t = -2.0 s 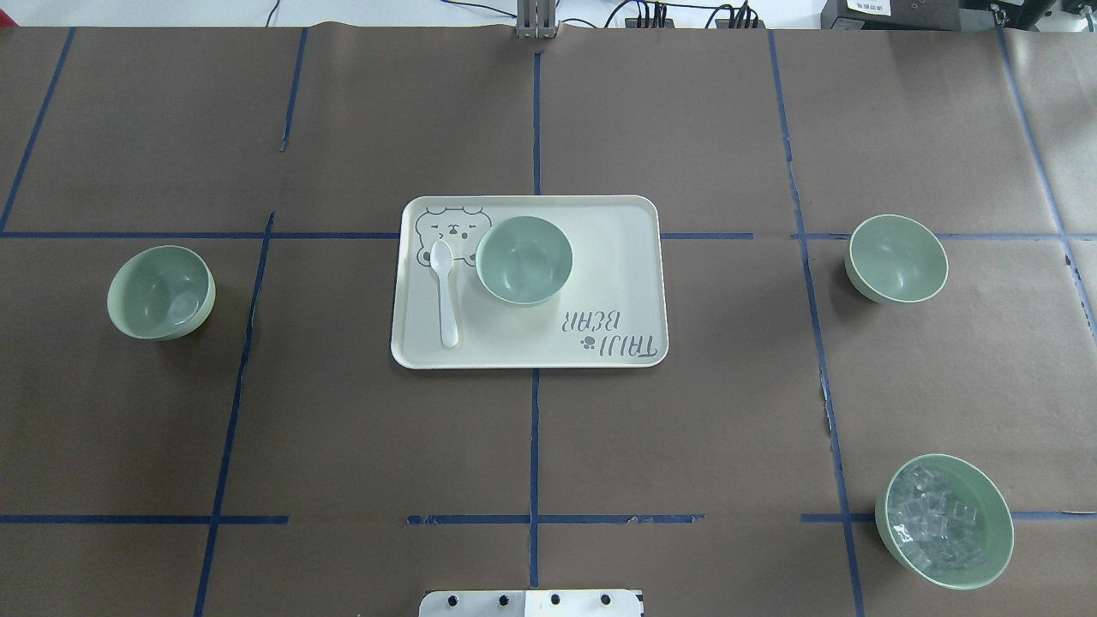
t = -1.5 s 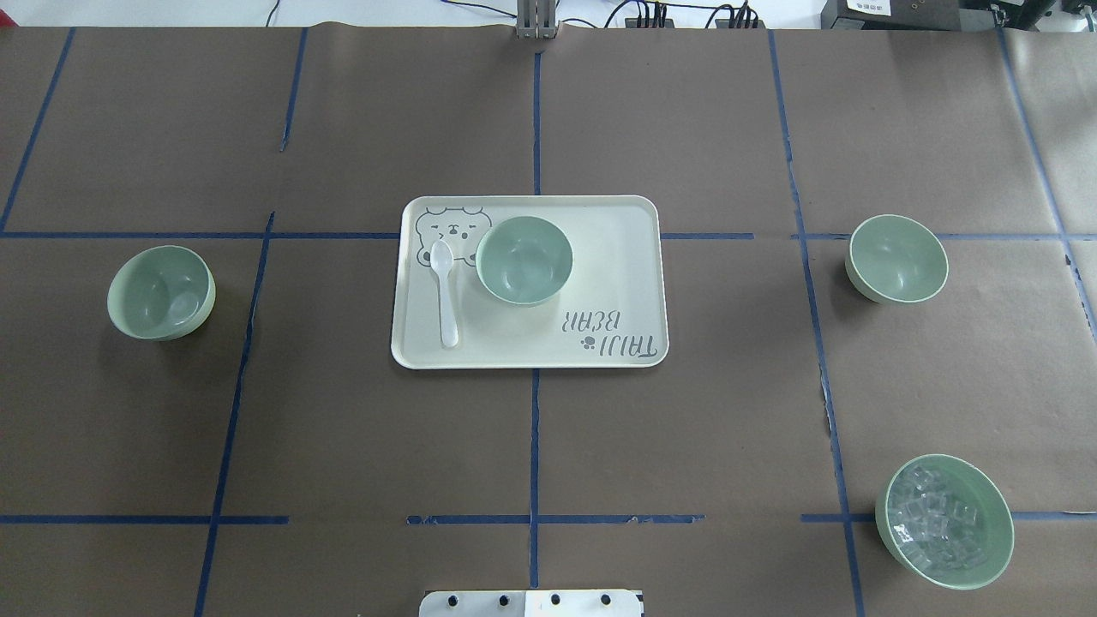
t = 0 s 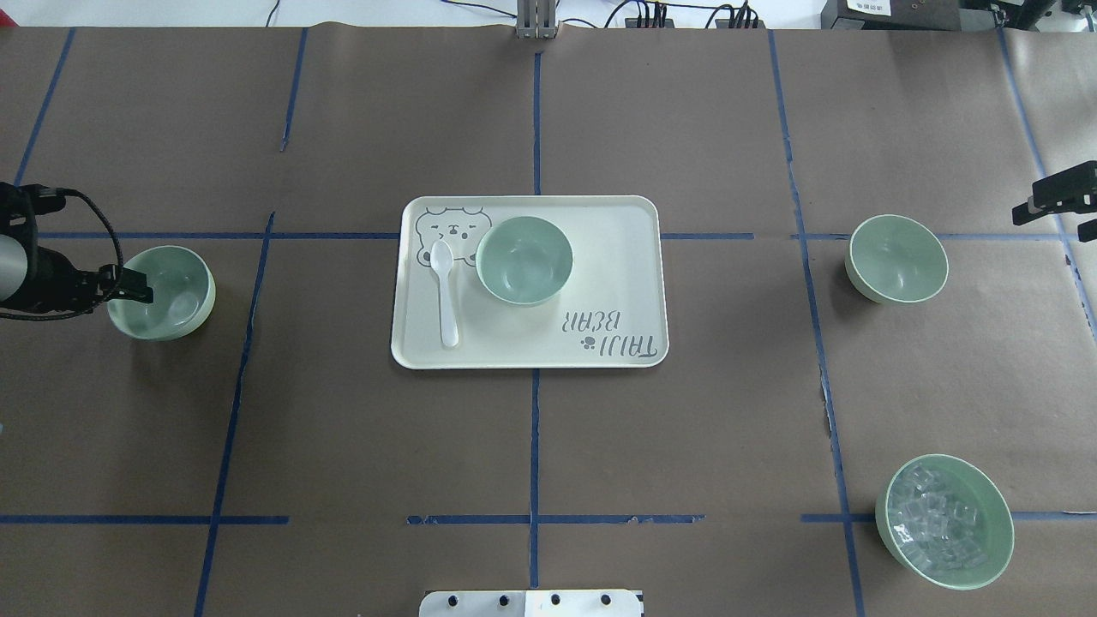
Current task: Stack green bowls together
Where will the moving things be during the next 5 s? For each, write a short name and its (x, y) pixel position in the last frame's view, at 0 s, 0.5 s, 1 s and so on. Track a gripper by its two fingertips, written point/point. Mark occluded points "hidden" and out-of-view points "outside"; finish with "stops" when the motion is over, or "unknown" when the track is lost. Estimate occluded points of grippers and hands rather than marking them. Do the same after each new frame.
green bowl: (161, 293) (153, 305) (146, 311) (172, 255) (260, 190) (357, 196) (445, 217) (494, 227) (516, 229) (527, 237) (523, 255)
green bowl: (896, 259) (896, 259) (896, 259) (896, 259) (896, 259) (896, 259) (893, 260) (896, 250) (905, 233) (892, 207) (803, 170)
robot's left gripper: (88, 303)/(147, 294) (113, 312)/(138, 308) (103, 324)/(106, 323) (122, 269)/(126, 267) (209, 216)/(213, 214) (314, 229)/(317, 227) (403, 255)/(406, 253) (461, 264)/(464, 261) (485, 266)/(488, 263) (467, 275)/(494, 254) (408, 260)/(466, 225)
robot's right gripper: (1015, 220)/(1075, 235) (1004, 229)/(1065, 243) (985, 256)/(1048, 264) (962, 266)/(1024, 270) (920, 256)/(978, 257) (909, 265)/(963, 266) (922, 269)/(931, 269) (924, 255)/(928, 255) (935, 234)/(938, 234) (928, 221)/(930, 222) (819, 183)/(822, 184)

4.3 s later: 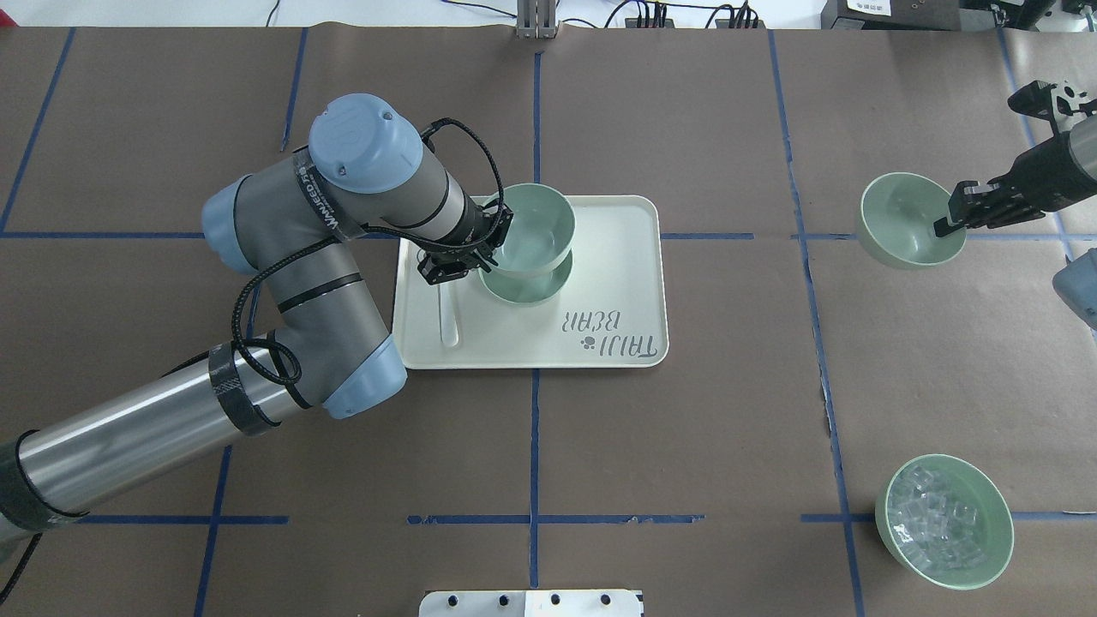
green bowl: (528, 230) (523, 253) stops
green bowl: (912, 219) (846, 177) (682, 167) (545, 212) (516, 244) (516, 245) (519, 237) (523, 249) stops
robot's left gripper: (478, 270)/(492, 259) (426, 276)/(482, 238) (342, 219)/(409, 194) (205, 173)/(279, 166) (70, 134)/(149, 140) (10, 131)/(90, 141) outside/(80, 146) outside/(53, 137) outside/(22, 142) outside outside
robot's right gripper: (933, 228)/(935, 228) (870, 189)/(873, 190) (705, 184)/(708, 185) (583, 229)/(586, 230) (562, 257)/(566, 257) (560, 253)/(564, 254) (564, 243)/(568, 244) (554, 237)/(577, 241) (588, 210)/(653, 221) (760, 196)/(829, 194) (990, 206)/(1053, 193)

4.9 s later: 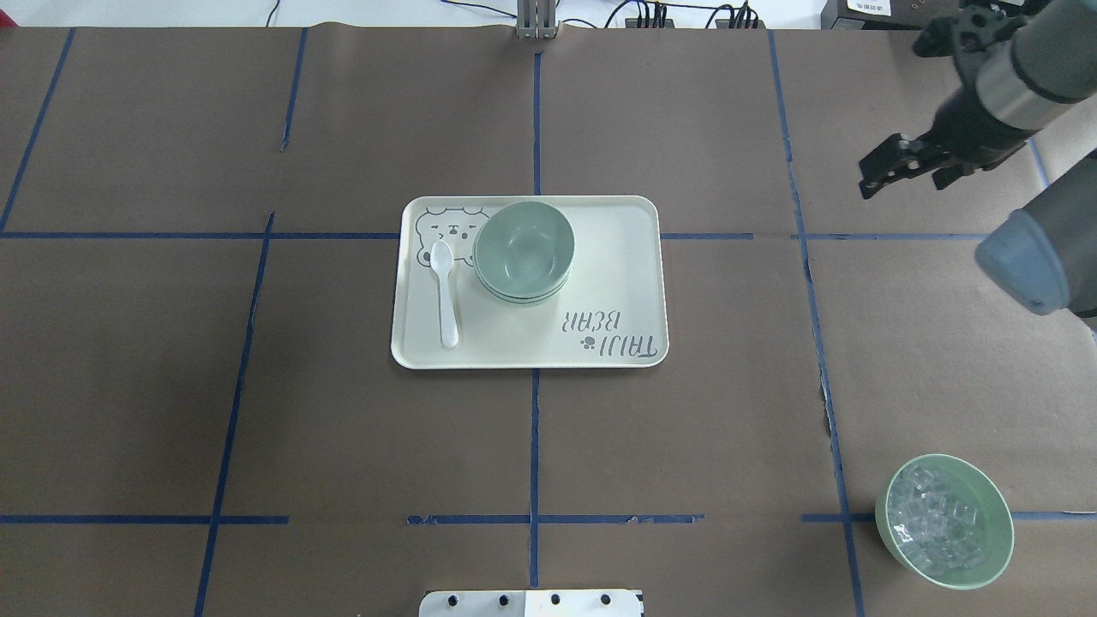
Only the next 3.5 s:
robot's right gripper: (939, 199)/(1004, 188) outside outside outside stops

